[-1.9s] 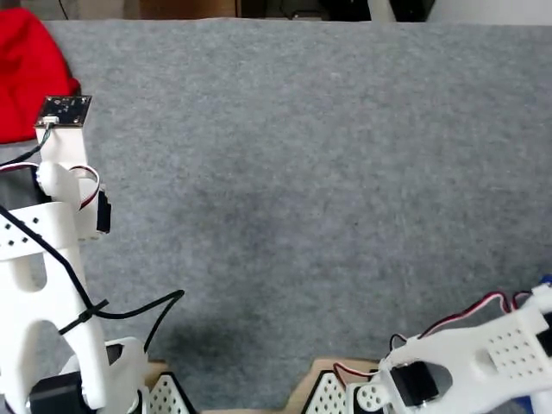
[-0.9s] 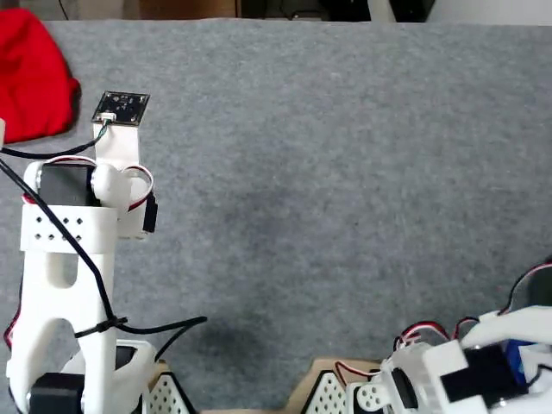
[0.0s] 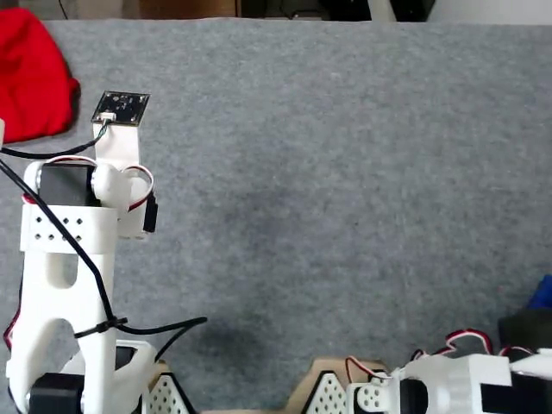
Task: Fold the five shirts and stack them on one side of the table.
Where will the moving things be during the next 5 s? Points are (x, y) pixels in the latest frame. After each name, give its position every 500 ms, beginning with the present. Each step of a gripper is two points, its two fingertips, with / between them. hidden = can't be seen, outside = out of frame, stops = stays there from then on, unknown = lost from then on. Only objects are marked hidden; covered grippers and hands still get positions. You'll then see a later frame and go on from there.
left gripper: (131, 229)/(122, 229) (132, 228)/(123, 228) (132, 228)/(123, 228) (132, 228)/(123, 228) (129, 227)/(120, 227) (114, 224)/(105, 225) (98, 224)/(90, 226) (104, 227)/(95, 230) (113, 234)/(104, 236) (121, 246)/(112, 249) (125, 254)/(116, 258)
right gripper: outside outside outside outside outside outside outside (432, 279)/(443, 280) (379, 285)/(389, 282) (358, 279)/(368, 275) (356, 287)/(365, 282)

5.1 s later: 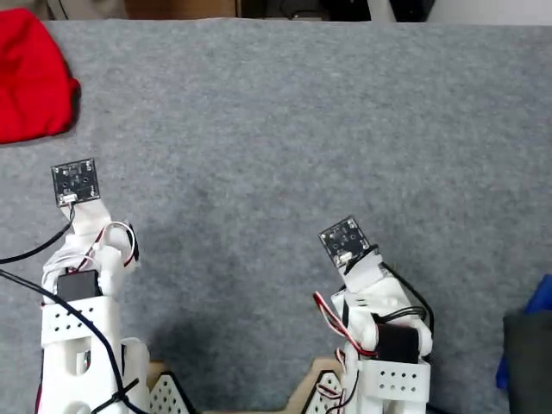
dark gray shirt: (535, 364) (537, 361) (542, 366) (543, 367) (544, 370) hidden hidden hidden hidden hidden hidden
white shirt: hidden (532, 386) (534, 386) (534, 386) (540, 393) hidden (549, 362) stops
left gripper: (125, 255)/(116, 259) (124, 255)/(115, 259) (123, 255)/(115, 259) (123, 255)/(115, 259) (123, 255)/(115, 259) (120, 253)/(111, 256) (120, 253)/(111, 256) (100, 241)/(90, 245) (30, 197)/(17, 205) outside outside

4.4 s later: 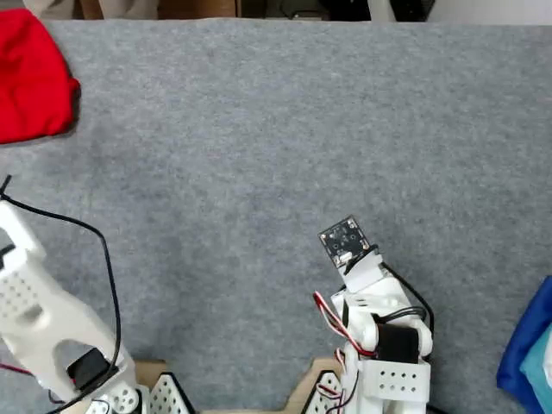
red shirt: (28, 79) (28, 79) (28, 79) (28, 79) (28, 79) (28, 77) (28, 83) (28, 82) (28, 81) (34, 101) (63, 127)
left gripper: outside outside outside (18, 150)/(1, 161) (15, 136)/(3, 147) (26, 137)/(13, 144) (20, 141)/(9, 146) (21, 141)/(12, 145) (22, 141)/(16, 144) (31, 144)/(25, 147) (55, 138)/(49, 142)

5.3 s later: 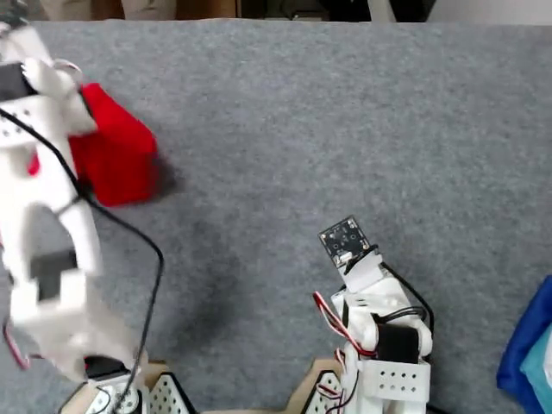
red shirt: (91, 145) (143, 220) (162, 249) (161, 248) (161, 249) (160, 250) (158, 249) (155, 237) (186, 209) (264, 197) (267, 198)
left gripper: (76, 131)/(69, 135) (119, 179)/(69, 214) (115, 205)/(52, 248) (91, 229)/(54, 249) (79, 240)/(60, 245) (78, 236)/(65, 240) (75, 227)/(67, 229) (67, 186)/(57, 190) (72, 138)/(52, 147) (129, 145)/(99, 160) (132, 193)/(100, 206)
right gripper: (355, 289)/(365, 284) (351, 270)/(388, 243) (325, 224)/(389, 187) (251, 173)/(309, 144) (202, 165)/(247, 143) (185, 178)/(210, 163) (171, 187)/(180, 179) (181, 173)/(188, 167) (246, 138)/(254, 135) (356, 131)/(366, 126) (271, 143)/(295, 125)

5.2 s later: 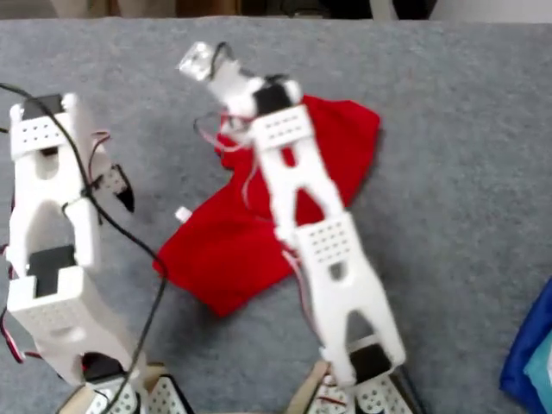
red shirt: (268, 198) (268, 198) (268, 198) (268, 198) (265, 204) (244, 171) (287, 191) (363, 250) (368, 251) (371, 251) (366, 238)
left gripper: (133, 212)/(100, 224) (129, 213)/(97, 226) (127, 213)/(95, 227) (127, 213)/(95, 227) (129, 220)/(97, 234) (130, 225)/(99, 239) (143, 227)/(112, 239) (163, 230)/(131, 239) (179, 239)/(146, 245) (191, 247)/(158, 251) (192, 247)/(159, 251)
right gripper: (237, 148)/(267, 125) (237, 157)/(264, 134) (237, 160)/(261, 138) (238, 156)/(260, 136) (246, 178)/(258, 166) (238, 132)/(245, 126) (304, 160)/(312, 155) (398, 240)/(409, 234) (384, 235)/(400, 225) (374, 223)/(392, 211) (385, 172)/(394, 167)

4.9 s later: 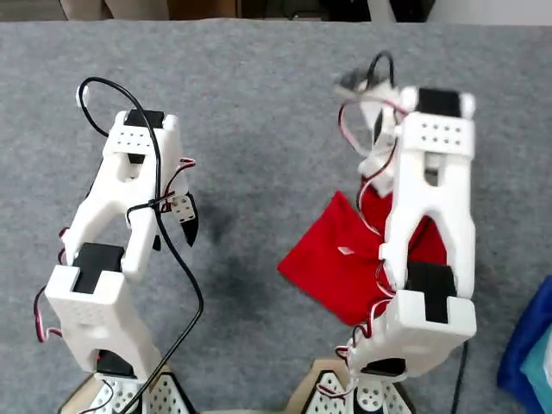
red shirt: (367, 250) (364, 190) (379, 201) (394, 211) (408, 221) (421, 225) (431, 229) (415, 222) (357, 194) (353, 195) (348, 196)
left gripper: (191, 247)/(158, 251) (196, 248)/(162, 252) (236, 260)/(207, 256) (277, 273)/(253, 260) (314, 282)/(293, 263) (337, 280)/(314, 261) (354, 275)/(333, 258) (327, 239)/(319, 235) (253, 161)/(243, 159) (265, 182)/(244, 176) (277, 202)/(245, 193)
right gripper: (379, 191)/(388, 186) (409, 97)/(417, 91) (431, 105)/(440, 101) (454, 113)/(462, 111) (478, 121)/(487, 121) (511, 128)/(519, 130) (536, 134)/(544, 137) (525, 137)/(533, 140) (479, 152)/(488, 153) (453, 153)/(462, 152) (427, 153)/(436, 151)

